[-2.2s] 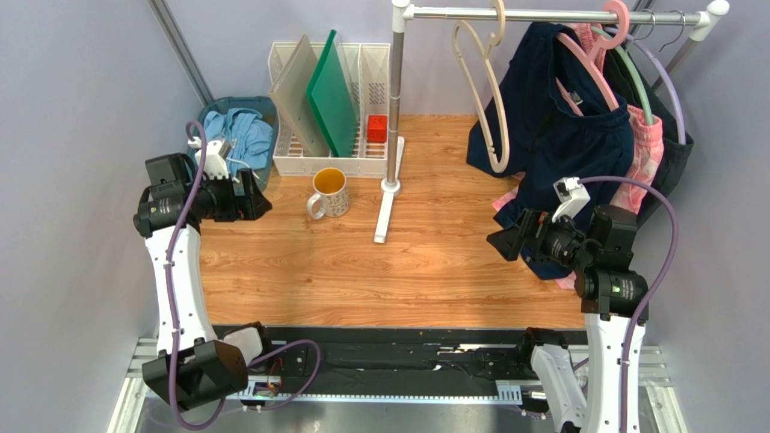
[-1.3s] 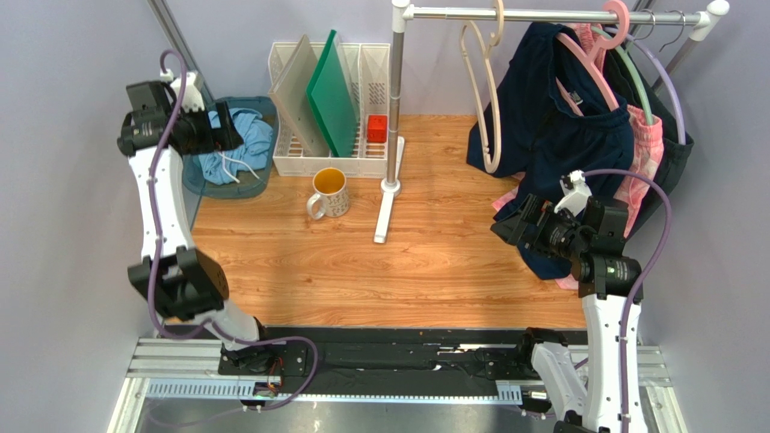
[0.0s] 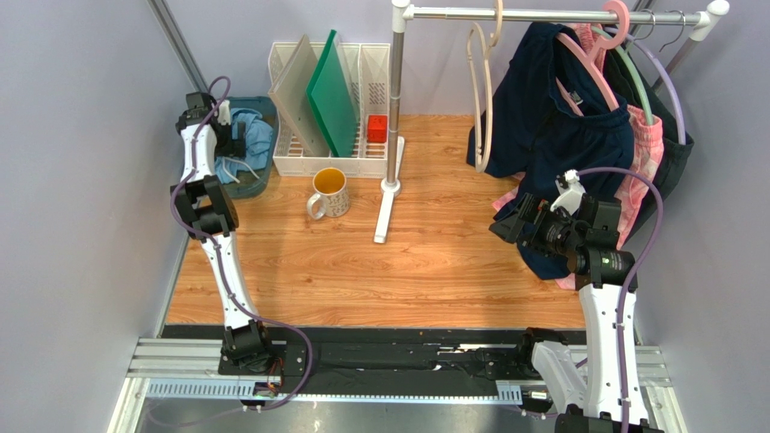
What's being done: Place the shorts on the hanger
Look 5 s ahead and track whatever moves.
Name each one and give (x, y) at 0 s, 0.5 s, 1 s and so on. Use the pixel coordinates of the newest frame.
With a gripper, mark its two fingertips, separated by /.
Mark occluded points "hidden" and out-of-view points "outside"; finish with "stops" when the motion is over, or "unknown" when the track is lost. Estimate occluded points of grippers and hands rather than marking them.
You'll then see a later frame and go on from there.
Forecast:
light blue shorts: (236, 144) (236, 140) (232, 119) (293, 172) (374, 241) (401, 256) (401, 256) (401, 259) (400, 265) stops
robot's left gripper: (216, 158)/(244, 157) (232, 164)/(232, 164) (195, 83)/(195, 83) (263, 113)/(263, 113) (381, 212)/(381, 216) (354, 228)/(357, 245) (341, 252)/(344, 279) (350, 257)/(355, 286) (365, 242)/(365, 242) (349, 226)/(358, 245) (373, 240)/(380, 258)
robot's right gripper: (490, 227)/(517, 237) (489, 227)/(516, 237) (490, 222)/(517, 231) (490, 222)/(518, 226) (491, 223)/(518, 227) (481, 238)/(504, 247) (436, 244)/(457, 250) (424, 234)/(430, 235) (430, 281)/(430, 281) (427, 265)/(433, 266) (415, 243)/(421, 246)

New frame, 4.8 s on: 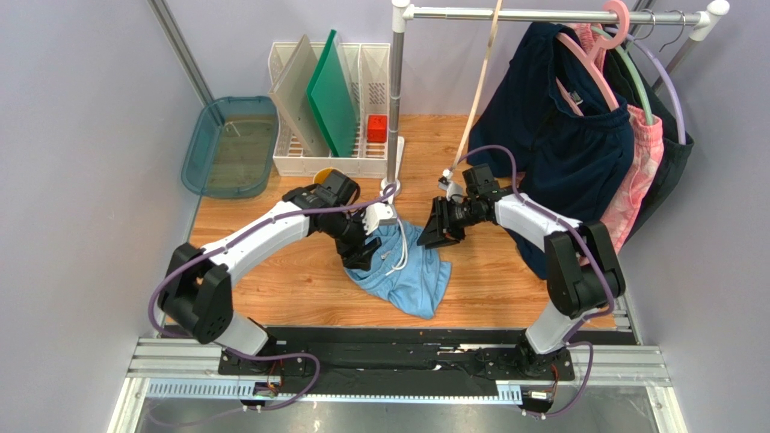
light blue shorts: (399, 266) (399, 266) (398, 265) (398, 265) (398, 265) (398, 265) (398, 265) (398, 265) (398, 265) (398, 265) (384, 268)
robot's left gripper: (364, 248)/(370, 268) (371, 237)/(381, 253) (354, 228)/(367, 243) (351, 225)/(362, 240) (354, 248)/(359, 269) (343, 251)/(349, 273) (343, 250)/(349, 271) (342, 251)/(349, 272) (339, 250)/(347, 269) (347, 257)/(351, 271) (326, 271)/(326, 271)
robot's right gripper: (418, 243)/(424, 246) (406, 229)/(412, 233) (399, 231)/(400, 232) (406, 248)/(406, 248) (419, 279)/(427, 278) (413, 239)/(422, 241) (399, 236)/(405, 238) (402, 244)/(402, 244) (410, 286)/(413, 285) (422, 255)/(434, 254) (401, 220)/(415, 222)

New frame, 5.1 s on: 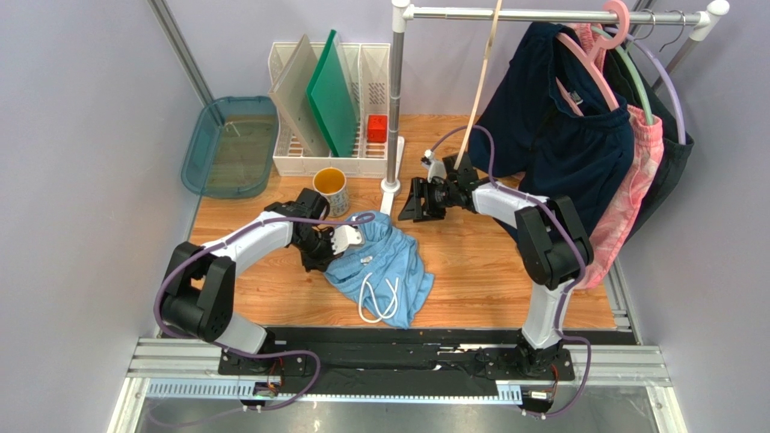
light blue shorts: (380, 269) (383, 268) (393, 265) (404, 240) (411, 242) (417, 266) (416, 285) (416, 292) stops
robot's left gripper: (325, 270)/(325, 270) (328, 265)/(328, 265) (342, 240)/(342, 240) (336, 191)/(336, 191) (320, 185)/(320, 185) (336, 193)/(336, 193) (352, 254)/(352, 254) (353, 245)/(363, 260) (329, 193)/(348, 226) (294, 181)/(321, 213) (288, 193)/(315, 223)
robot's right gripper: (399, 219)/(412, 220) (392, 245)/(395, 246) (430, 233)/(430, 233) (462, 207)/(462, 207) (499, 204)/(499, 204) (492, 192)/(492, 192) (464, 244)/(464, 244) (456, 243)/(469, 241) (481, 204)/(515, 196) (483, 103)/(518, 111) (458, 111)/(485, 119)

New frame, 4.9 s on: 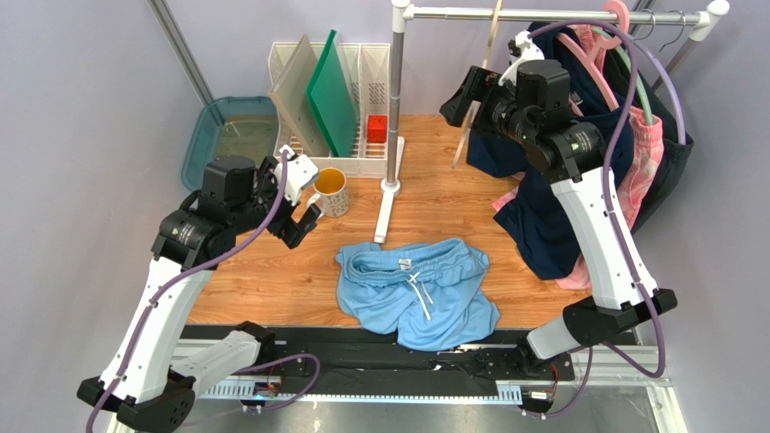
beige hanger: (479, 84) (487, 87) (488, 84) (496, 80) (475, 188) (435, 247) (428, 266) (430, 281) (434, 269) (439, 258) (456, 251)
robot's left gripper: (289, 193)/(316, 223) (290, 194)/(316, 224) (292, 196)/(317, 226) (297, 202)/(321, 231) (317, 205)/(335, 236) (342, 216)/(347, 258) (354, 241)/(355, 259) (361, 248)/(363, 264) (365, 248)/(368, 262) (346, 234)/(355, 255) (344, 254)/(350, 265)
robot's right gripper: (445, 107)/(477, 117) (493, 118)/(503, 121) (502, 121)/(502, 121) (516, 117)/(516, 117) (515, 219)/(515, 219) (487, 268)/(487, 268) (482, 268)/(482, 268) (447, 263)/(450, 223) (429, 263)/(431, 229) (422, 237)/(422, 237) (442, 245)/(442, 244)

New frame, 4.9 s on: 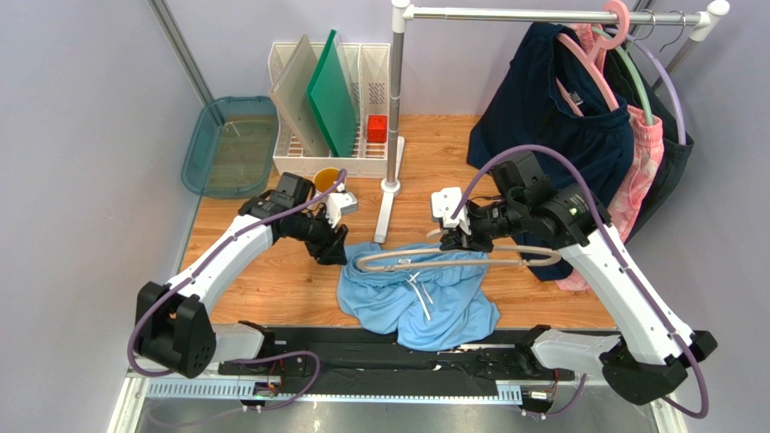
beige hanger: (456, 253) (455, 247) (448, 247) (442, 248) (431, 250) (421, 254) (416, 256) (411, 265) (411, 283) (411, 284) (406, 257)
robot's left gripper: (341, 251)/(347, 263) (348, 256)/(356, 266) (355, 259)/(355, 259) (357, 254)/(357, 254) (363, 246)/(363, 246) (355, 237)/(362, 249) (344, 245)/(342, 271) (359, 265)/(359, 265) (356, 273)/(356, 275) (357, 273)/(356, 275) (350, 268)/(350, 269)
robot's right gripper: (442, 245)/(442, 245) (442, 239)/(442, 238) (432, 236)/(432, 235) (423, 239)/(423, 238) (407, 235)/(407, 234) (399, 244)/(399, 243) (397, 246)/(397, 245) (401, 258)/(398, 236) (419, 232)/(432, 216) (420, 248)/(436, 241) (436, 249)/(436, 249)

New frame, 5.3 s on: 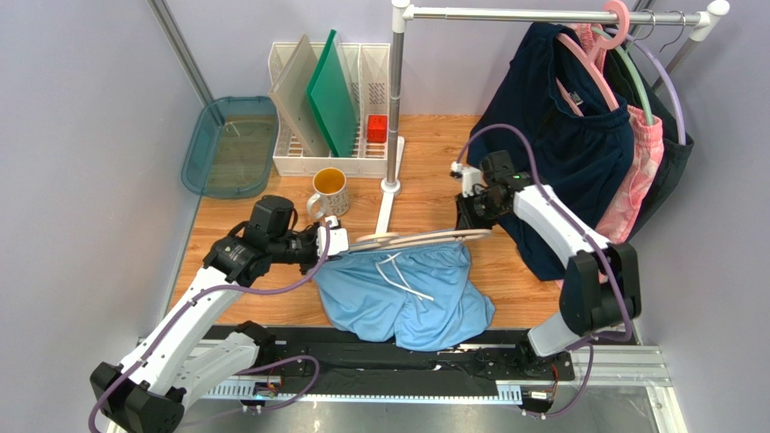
light blue shorts: (404, 292) (402, 289) (401, 282) (399, 287) (404, 286) (403, 289) (406, 287) (415, 287) (432, 285) (484, 245) (517, 202)
beige hanger: (403, 243) (396, 235) (397, 231) (396, 240) (405, 237) (404, 240) (409, 239) (419, 241) (440, 245) (501, 192) (534, 126)
robot's left gripper: (340, 253)/(340, 255) (334, 250)/(334, 252) (344, 240)/(344, 242) (346, 250)/(346, 251) (353, 244)/(353, 245) (350, 246)/(350, 248) (356, 242)/(356, 243) (358, 244)/(358, 246) (347, 187)/(356, 224) (335, 163)/(350, 200) (334, 166)/(350, 203)
robot's right gripper: (459, 239)/(459, 239) (485, 234)/(485, 234) (482, 224)/(482, 224) (470, 230)/(490, 216) (441, 249)/(446, 220) (455, 248)/(458, 228) (432, 243)/(433, 220) (430, 250)/(430, 247) (458, 253)/(458, 253) (518, 221)/(518, 221) (550, 125)/(550, 125)

